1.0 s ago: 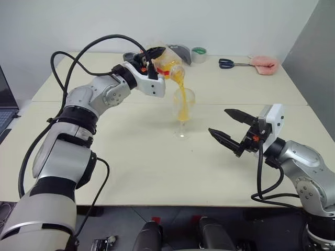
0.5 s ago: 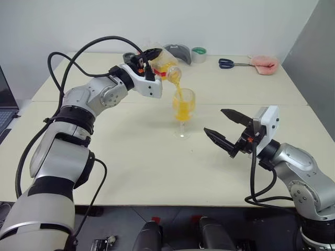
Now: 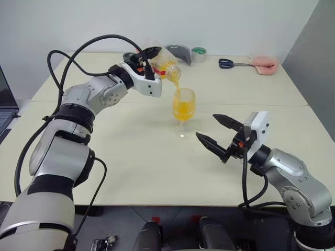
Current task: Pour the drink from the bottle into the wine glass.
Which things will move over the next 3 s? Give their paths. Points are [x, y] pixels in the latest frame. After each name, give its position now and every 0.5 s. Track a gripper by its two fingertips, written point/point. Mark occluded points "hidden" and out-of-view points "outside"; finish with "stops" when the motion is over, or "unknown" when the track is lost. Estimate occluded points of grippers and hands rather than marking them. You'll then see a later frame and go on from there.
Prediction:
clear plastic juice bottle: [159, 60] [161, 60] [166, 60] [165, 60] [141, 74] [120, 97] [107, 111]
left gripper: [162, 48]/[158, 71] [164, 48]/[160, 71] [169, 48]/[164, 71] [160, 52]/[166, 69] [132, 71]/[148, 81] [108, 96]/[129, 100] [90, 115]/[120, 116]
right gripper: [196, 132]/[213, 115] [194, 138]/[211, 120] [193, 139]/[210, 121] [194, 135]/[211, 117] [187, 138]/[203, 118] [179, 143]/[191, 119] [173, 145]/[184, 120]

